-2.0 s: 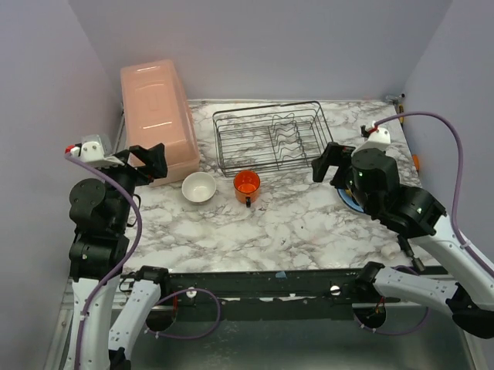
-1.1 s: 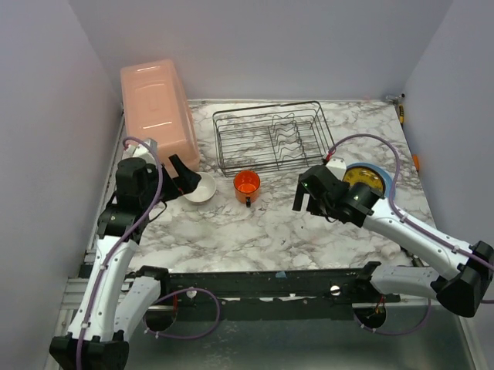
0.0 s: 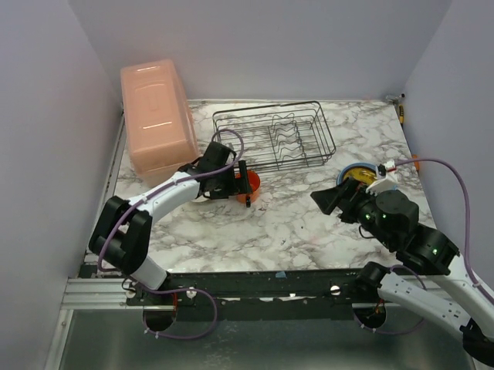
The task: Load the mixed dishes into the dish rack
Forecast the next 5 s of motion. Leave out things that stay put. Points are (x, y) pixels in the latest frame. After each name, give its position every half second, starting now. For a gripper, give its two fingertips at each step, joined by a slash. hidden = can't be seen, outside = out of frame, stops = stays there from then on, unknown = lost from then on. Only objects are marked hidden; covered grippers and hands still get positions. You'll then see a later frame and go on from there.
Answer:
orange mug: (247, 187) (246, 183) (248, 185) (249, 187) (269, 186) (257, 200) (258, 203) (259, 204) (264, 206) (251, 185) (250, 181)
robot's left gripper: (229, 195)/(251, 191) (234, 187)/(252, 185) (239, 203)/(245, 203) (244, 209)/(247, 209) (265, 202)/(267, 202) (250, 212)/(253, 212) (239, 213)/(264, 218) (237, 186)/(261, 190) (253, 201)/(257, 203) (243, 187)/(244, 187) (255, 182)/(255, 182)
robot's right gripper: (313, 192)/(334, 198) (310, 197)/(332, 204) (305, 201)/(328, 208) (299, 205)/(323, 212) (283, 214)/(304, 220) (279, 214)/(300, 220) (279, 214)/(300, 220) (281, 214)/(302, 220) (283, 214)/(304, 221) (280, 217)/(300, 223) (250, 218)/(258, 219)

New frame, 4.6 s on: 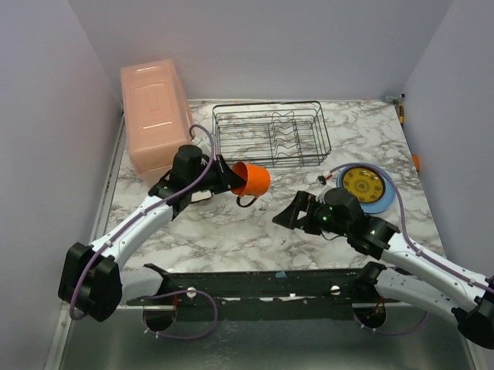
orange mug: (251, 181) (250, 181) (248, 179) (252, 175) (268, 168) (252, 129) (246, 125) (246, 127) (241, 129) (237, 128) (233, 127)
robot's left gripper: (245, 182)/(246, 181) (255, 180)/(255, 180) (255, 179)/(255, 179) (252, 182)/(253, 177) (203, 182)/(223, 181) (171, 193)/(198, 195) (162, 199)/(190, 202) stops
robot's right gripper: (274, 219)/(292, 224) (249, 212)/(256, 213) (238, 202)/(242, 202) (243, 199)/(244, 199) (267, 198)/(270, 198) (255, 147)/(258, 147) (250, 139)/(253, 139) (254, 147)/(257, 146) (245, 148)/(247, 147) (234, 144)/(240, 142) (226, 142)/(236, 139)

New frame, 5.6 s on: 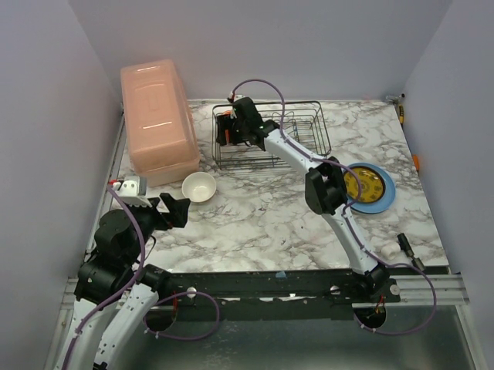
cream bowl: (199, 187) (199, 187) (199, 187) (199, 187) (199, 187) (200, 190) (216, 193) (245, 193) (252, 200) (250, 202) (248, 203)
robot's left gripper: (159, 198)/(188, 199) (163, 196)/(191, 197) (175, 198)/(202, 197) (180, 212)/(198, 193) (192, 214)/(199, 199) (193, 202)/(195, 199) (203, 206)/(204, 206) (243, 196)/(243, 196) (248, 207)/(248, 207) (242, 207)/(243, 207) (232, 207)/(242, 203)
robot's right gripper: (216, 141)/(234, 138) (230, 140)/(254, 136) (264, 198)/(287, 196) (281, 205)/(301, 206) (284, 210)/(303, 213) (280, 211)/(300, 216) (275, 212)/(295, 217) (257, 209)/(267, 209) (251, 208)/(263, 208) (252, 207)/(262, 208) (249, 209)/(257, 211)

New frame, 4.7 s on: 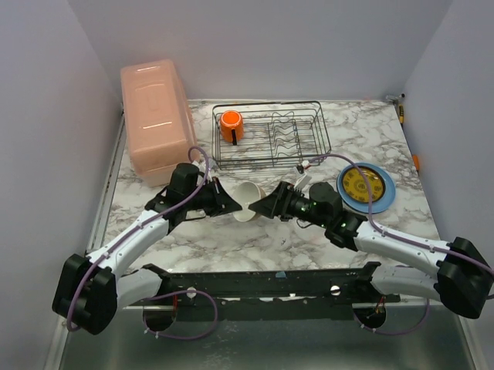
cream bowl: (249, 201) (247, 205) (249, 169) (254, 150) (260, 137) (259, 141) (259, 144) (254, 148) (251, 153) (247, 157) (238, 161)
robot's left gripper: (241, 207)/(241, 207) (220, 208)/(239, 204) (190, 201)/(214, 205) (188, 203)/(212, 209) (183, 202)/(208, 209) (177, 201)/(203, 209) (174, 200)/(201, 208) stops
robot's right gripper: (250, 206)/(259, 208) (249, 209)/(258, 212) (247, 179)/(261, 183) (244, 132)/(262, 133) (250, 140)/(268, 136) (252, 148)/(268, 140) (253, 151)/(267, 141) (243, 157)/(263, 142) (237, 152)/(260, 144) (240, 142)/(263, 140) (231, 155)/(246, 157)

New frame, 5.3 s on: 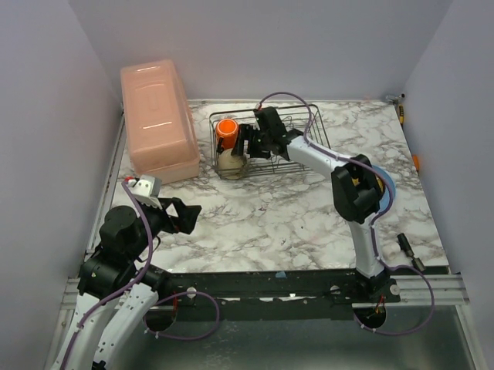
yellow patterned plate: (364, 184) (364, 184) (364, 184) (364, 184) (363, 184) (364, 183) (368, 182) (368, 178) (354, 167) (327, 162) (302, 170)
robot's left gripper: (173, 199)/(200, 206) (174, 198)/(201, 205) (175, 198)/(201, 205) (175, 198)/(201, 205) (177, 198)/(203, 205) (175, 198)/(202, 204) (174, 197)/(200, 203) (175, 197)/(202, 203) (188, 195)/(212, 201) (227, 167)/(243, 166) (259, 170)/(271, 167)
robot's right gripper: (232, 154)/(249, 156) (278, 152)/(303, 154) (368, 174)/(385, 191) (375, 184)/(392, 200) (373, 188)/(388, 202) (373, 193)/(377, 198) (386, 192)/(386, 192) (385, 190)/(385, 190) (378, 176)/(378, 176) (348, 164)/(348, 164) (310, 175)/(310, 175)

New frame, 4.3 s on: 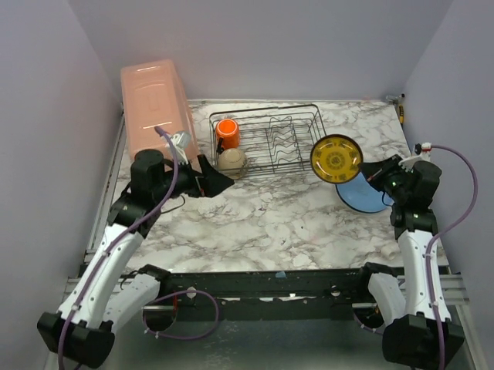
yellow patterned plate: (337, 159) (312, 167) (287, 175) (280, 181) (273, 187) (268, 193) (271, 199) (266, 194) (280, 145) (287, 120) (287, 112)
robot's left gripper: (213, 179)/(232, 181) (253, 172)/(266, 167) (259, 178)/(267, 176) (259, 167)/(259, 167) (251, 173)/(251, 173) (252, 180)/(252, 181) (257, 186)/(257, 186) (249, 184)/(253, 188) (216, 175)/(236, 189) (185, 201)/(207, 213) (178, 192)/(202, 201)
robot's right gripper: (360, 164)/(360, 164) (319, 171)/(319, 171) (308, 174)/(308, 174) (305, 173)/(307, 174) (277, 184)/(288, 183) (283, 184)/(295, 180) (282, 193)/(289, 184) (279, 187)/(279, 187) (293, 141)/(293, 141) (298, 109)/(298, 109) (292, 89)/(292, 89)

